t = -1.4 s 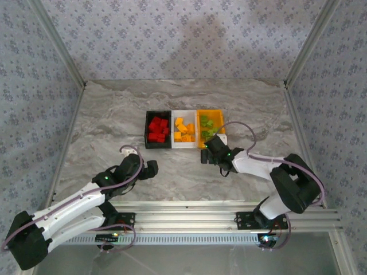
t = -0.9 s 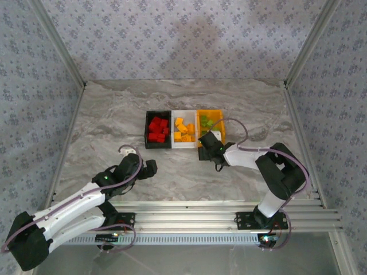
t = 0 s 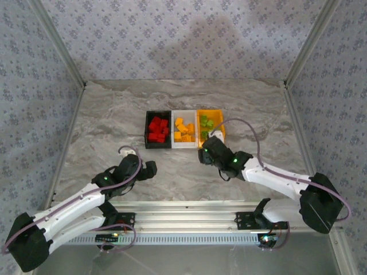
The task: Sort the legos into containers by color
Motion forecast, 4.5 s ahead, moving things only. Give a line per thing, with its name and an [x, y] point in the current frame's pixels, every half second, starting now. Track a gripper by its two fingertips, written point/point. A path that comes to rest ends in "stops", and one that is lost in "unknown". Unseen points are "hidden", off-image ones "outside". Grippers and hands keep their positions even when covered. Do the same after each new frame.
robot's left gripper: [133, 169]/[152, 165] [133, 169]/[152, 165] [130, 154]/[150, 149] [97, 126]/[118, 119] [101, 135]/[121, 132] [103, 134]/[123, 132] [100, 134]/[120, 130] stops
robot's right gripper: [203, 152]/[215, 151] [204, 127]/[221, 128] [204, 122]/[225, 124] [214, 130]/[235, 133] [222, 130]/[243, 134] [230, 130]/[252, 132] [250, 133]/[271, 136] [250, 129]/[270, 131] stops

